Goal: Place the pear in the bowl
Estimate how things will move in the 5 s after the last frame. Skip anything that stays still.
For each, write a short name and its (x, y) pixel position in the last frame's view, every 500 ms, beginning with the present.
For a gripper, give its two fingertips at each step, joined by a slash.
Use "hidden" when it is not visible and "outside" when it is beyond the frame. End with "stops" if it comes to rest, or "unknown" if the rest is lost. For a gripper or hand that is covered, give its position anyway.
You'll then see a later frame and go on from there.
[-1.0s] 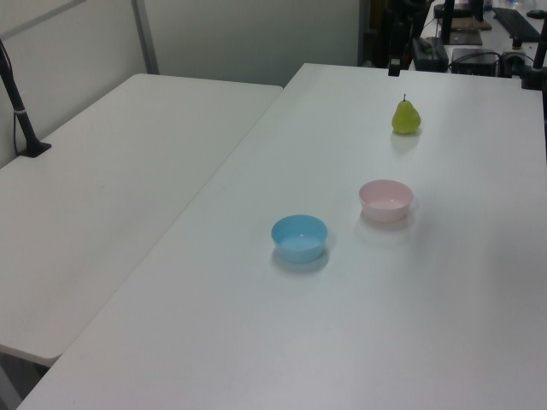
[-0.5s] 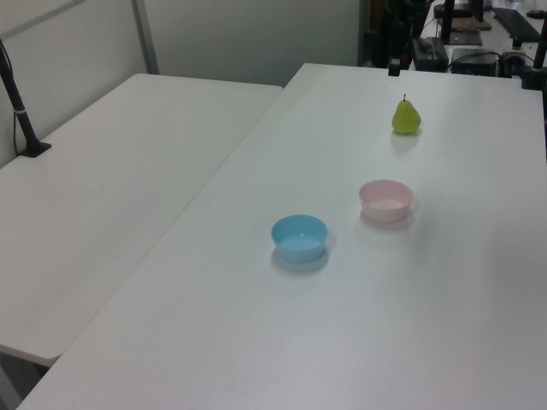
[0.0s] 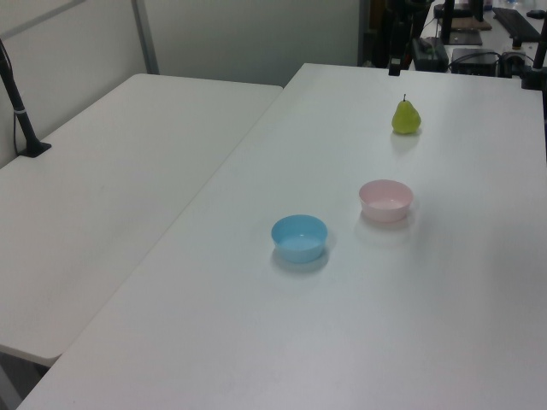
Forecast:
green pear: (406, 119) (406, 119) (406, 119) (406, 119) (406, 119) (407, 112) (404, 71) (397, 51) (387, 79) (387, 140) (387, 180)
gripper: (398, 63)/(394, 77) (406, 45)/(411, 62) (422, 44)/(424, 60) (416, 86)/(416, 103) (409, 113)/(409, 131) (410, 116)/(410, 128) (405, 71)/(404, 83) (403, 51)/(400, 62) (392, 77)/(392, 88) (390, 141)/(390, 154) (389, 181)/(389, 196)

